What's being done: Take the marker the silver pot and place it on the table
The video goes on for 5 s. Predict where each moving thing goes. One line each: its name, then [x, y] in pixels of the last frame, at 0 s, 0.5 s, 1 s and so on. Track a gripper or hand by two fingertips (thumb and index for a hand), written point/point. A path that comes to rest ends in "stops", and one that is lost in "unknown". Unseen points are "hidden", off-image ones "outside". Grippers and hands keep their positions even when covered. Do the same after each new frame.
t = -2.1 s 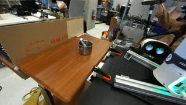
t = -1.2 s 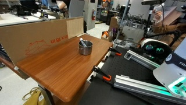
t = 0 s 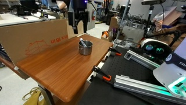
human hand: [158, 21]/[154, 22] [157, 23]/[154, 24] [157, 26]/[154, 27] [157, 28]/[154, 29] [158, 29]/[154, 30] [158, 29]/[154, 30] [158, 29]/[154, 30] [158, 28]/[154, 29] [156, 22]/[152, 23] [156, 20]/[152, 22] [157, 21]/[153, 22]
gripper: [85, 30]/[77, 33] [87, 32]/[79, 36] [88, 35]/[81, 40] [88, 37]/[81, 41] [86, 39]/[83, 41] [86, 39]/[84, 41] [87, 38]/[84, 41] [85, 39]/[84, 40] [83, 37]/[81, 38] [78, 30]/[75, 32] [81, 31]/[75, 33]

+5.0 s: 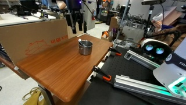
black and white marker: [84, 45] [84, 45] [84, 45] [84, 45] [85, 45] [84, 45] [81, 40] [76, 33] [74, 39] [72, 49] [72, 57]
human hand: [157, 21]/[153, 22] [158, 25]/[154, 26] [157, 28]/[153, 29] [157, 29]/[153, 30] [157, 29]/[152, 30] [155, 26]/[151, 28] [154, 21]/[150, 22] [154, 19]/[150, 21] [153, 24]/[149, 26] [153, 30]/[149, 31] [153, 33]/[149, 34]
gripper: [81, 31]/[75, 33] [84, 33]/[78, 36] [87, 36]/[81, 40] [86, 36]/[80, 40] [84, 39]/[80, 41] [83, 40]/[81, 41] [80, 35]/[78, 36] [74, 23]/[71, 23] [72, 30]/[69, 30] [70, 42]/[67, 43] [70, 50]/[67, 51]

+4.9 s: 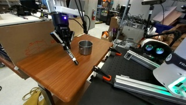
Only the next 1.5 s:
human hand: [153, 32]/[149, 34] [153, 33]/[149, 35] [154, 33]/[150, 34] [156, 27]/[151, 28]
gripper: [69, 49]/[67, 50] [70, 51]/[66, 53] [73, 48]/[63, 53] [72, 45]/[60, 51]

